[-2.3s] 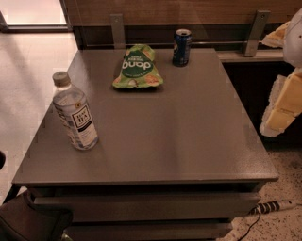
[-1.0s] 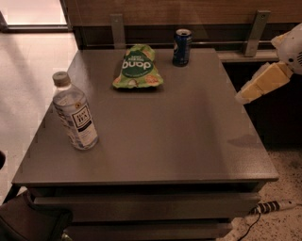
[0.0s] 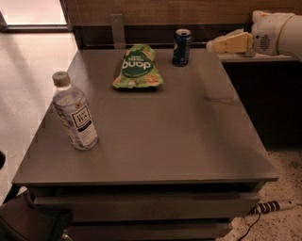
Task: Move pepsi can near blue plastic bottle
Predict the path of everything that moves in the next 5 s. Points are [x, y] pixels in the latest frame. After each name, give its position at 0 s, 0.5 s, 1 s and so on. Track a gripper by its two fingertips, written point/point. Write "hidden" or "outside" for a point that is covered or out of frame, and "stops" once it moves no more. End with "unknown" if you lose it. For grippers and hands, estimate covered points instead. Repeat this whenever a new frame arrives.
blue pepsi can: [182, 48] [182, 48] [182, 48] [182, 48] [182, 48] [182, 48] [182, 47] [180, 47] [181, 45] [183, 41] [182, 43]
robot gripper with yellow fingers: [208, 46]/[255, 14] [206, 46]/[251, 15] [202, 43]/[247, 16] [189, 44]/[229, 20] [177, 49]/[214, 27] [167, 53]/[202, 32] [166, 49]/[187, 33] [167, 46]/[182, 36] [169, 43]/[182, 34] [171, 40]/[185, 30] [170, 41]/[183, 30]

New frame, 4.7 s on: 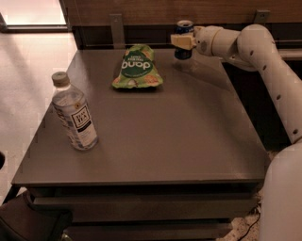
blue pepsi can: [184, 40] [181, 44] [179, 48] [174, 52] [167, 59] [163, 68] [159, 81] [155, 90] [147, 96] [139, 103] [134, 110]
robot gripper with yellow fingers: [172, 39]/[185, 29] [168, 43]/[182, 31] [164, 47]/[179, 34] [159, 52]/[175, 37] [151, 60]/[167, 43] [147, 69]/[163, 51] [142, 82]/[159, 64] [138, 93]/[156, 73] [130, 100]/[147, 78] [121, 107]/[138, 84] [115, 114]/[132, 91]

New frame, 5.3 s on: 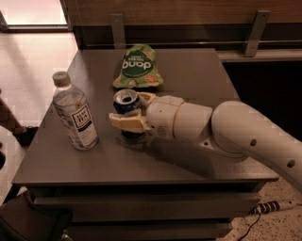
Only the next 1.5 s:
robot gripper with yellow fingers: [111, 119]/[128, 95] [111, 116]/[128, 93] [106, 126]/[137, 88] [101, 137]/[145, 83]

